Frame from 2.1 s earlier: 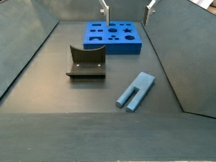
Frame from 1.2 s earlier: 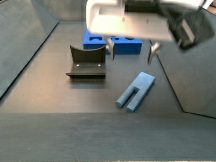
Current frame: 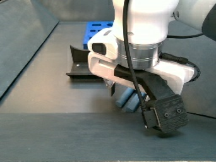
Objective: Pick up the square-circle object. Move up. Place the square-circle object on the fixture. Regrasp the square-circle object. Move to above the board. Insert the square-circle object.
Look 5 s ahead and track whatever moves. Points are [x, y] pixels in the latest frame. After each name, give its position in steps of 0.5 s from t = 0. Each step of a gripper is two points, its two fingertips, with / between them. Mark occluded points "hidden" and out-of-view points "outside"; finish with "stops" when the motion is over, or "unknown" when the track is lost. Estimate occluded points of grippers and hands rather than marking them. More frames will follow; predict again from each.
light blue two-pronged square-circle peg: [137, 91] [137, 91] [137, 91] [136, 91] [136, 91] [136, 88] [137, 82] [139, 65] [139, 46] [128, 27] [111, 14]
gripper: [114, 94]/[142, 105] [115, 96]/[142, 108] [114, 96]/[141, 107] [119, 98]/[136, 105] [122, 99]/[134, 104] [122, 98]/[134, 104] [123, 90]/[136, 95] [124, 75]/[139, 81] [128, 52]/[145, 58] [116, 35]/[132, 39] [101, 22]/[115, 22]

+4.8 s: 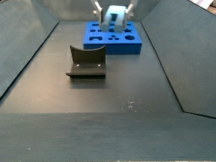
light blue two-pronged square-circle peg: [114, 17] [105, 9] [97, 6] [90, 8] [87, 16] [87, 35] [87, 49] stops
gripper: [106, 26]/[120, 27] [97, 17]/[109, 17] [89, 16]/[102, 17] [79, 21]/[93, 21] [80, 29]/[93, 29] [81, 52]/[93, 52] [77, 66]/[96, 66] [72, 56]/[97, 55] [69, 39]/[98, 39] [85, 40]/[113, 39] [102, 40]/[129, 40]

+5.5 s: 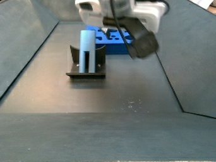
gripper: [110, 37]/[133, 41] [112, 34]/[132, 39] [113, 36]/[129, 39] [115, 38]/[125, 37] [119, 40]/[122, 33] [121, 42]/[121, 32] [121, 42]/[122, 32] [116, 41]/[117, 31] [107, 41]/[108, 32] [102, 41]/[101, 32] [98, 42]/[96, 32]

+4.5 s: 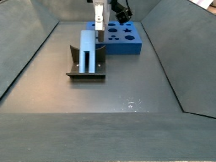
light blue two-pronged square-circle peg: [87, 51] [87, 51] [88, 51] [84, 44] [81, 36] [76, 27] [69, 8] [88, 1] hidden hidden hidden
gripper: [102, 41]/[101, 32] [98, 42]/[96, 32] [94, 42]/[91, 32] [92, 42]/[89, 32] [87, 34]/[86, 29] [80, 17]/[78, 10] outside outside outside outside outside

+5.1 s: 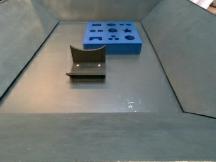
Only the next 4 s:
light blue two-pronged square-circle peg: hidden hidden hidden [117, 0] [119, 1] [120, 7] [121, 8] [127, 9] [127, 9]

